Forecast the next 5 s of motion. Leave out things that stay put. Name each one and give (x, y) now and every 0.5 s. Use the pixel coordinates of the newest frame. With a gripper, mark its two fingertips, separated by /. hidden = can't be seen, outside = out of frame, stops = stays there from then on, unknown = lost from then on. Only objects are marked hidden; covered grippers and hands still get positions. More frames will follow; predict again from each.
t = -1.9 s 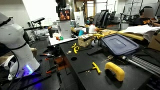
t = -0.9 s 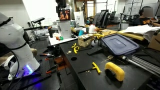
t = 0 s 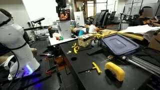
gripper: (64, 14)/(60, 17) (64, 14)/(60, 17) (64, 14)/(60, 17) (64, 14)/(60, 17) (65, 16)/(61, 19) (67, 20)/(63, 23) (70, 26)/(67, 28) (72, 34)/(69, 35) (75, 39)/(72, 40) (78, 46)/(76, 45) (82, 51)/(79, 49)

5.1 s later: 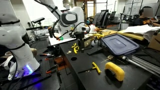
yellow T-handle hex key: (93, 68) (93, 68) (93, 68) (93, 69) (93, 69) (93, 69) (92, 67) (92, 64) (91, 61) (89, 55) (87, 48)
gripper: (83, 52)/(81, 50) (85, 53)/(82, 50) (87, 55)/(84, 52) (92, 62)/(88, 57) (94, 67)/(89, 62) (97, 71)/(91, 65) (97, 72)/(94, 68) (96, 69)/(95, 68) (93, 63)/(93, 62) (92, 58)/(91, 57) (89, 51)/(88, 51)

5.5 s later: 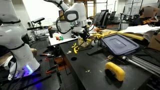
yellow T-handle hex key: (85, 41) (83, 37) (80, 34) (81, 31) (82, 30) (82, 29) (82, 29) (82, 29) (82, 29) (82, 28) (82, 27)
gripper: (86, 42)/(85, 41) (83, 36)/(82, 36) (81, 34)/(80, 34) (82, 32)/(82, 32) (83, 29)/(82, 29) (82, 28)/(81, 28) (82, 28)/(82, 28) (83, 29)/(82, 29) (83, 29)/(82, 28) (83, 30)/(82, 30) (83, 28)/(82, 28)

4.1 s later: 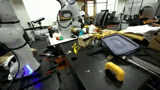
yellow T-handle hex key: (82, 29) (82, 28) (82, 27) (84, 27) (86, 27) (89, 29) (90, 29) (90, 29) stops
gripper: (83, 29)/(82, 28) (82, 30)/(82, 30) (83, 27)/(82, 27) (84, 23)/(83, 23) (86, 23)/(86, 23) (88, 24)/(88, 24) (89, 24)/(88, 24) (89, 25)/(88, 25) (87, 26)/(87, 26) (87, 28)/(86, 28) (88, 27)/(87, 27)

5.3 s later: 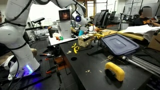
yellow T-handle hex key: (89, 27) (90, 27) (90, 28) (89, 29) (88, 31) (89, 33) (88, 35) (87, 36) stops
gripper: (89, 26)/(88, 26) (91, 27)/(90, 26) (91, 28)/(90, 28) (90, 29)/(89, 28) (88, 30)/(88, 30) (89, 32)/(88, 31) (87, 35)/(87, 35) (87, 35)/(86, 35) (88, 35)/(84, 34) (88, 34)/(83, 33) (87, 34)/(83, 34)

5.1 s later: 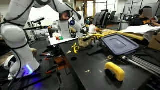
gripper: (87, 34)/(84, 34) (86, 34)/(86, 34) (85, 35)/(85, 35) (83, 35)/(82, 34) (84, 30)/(80, 29) (84, 28)/(78, 27) (86, 26)/(80, 25) (89, 24)/(83, 24) (92, 23)/(86, 23) (93, 22)/(88, 23) (93, 22)/(88, 23)

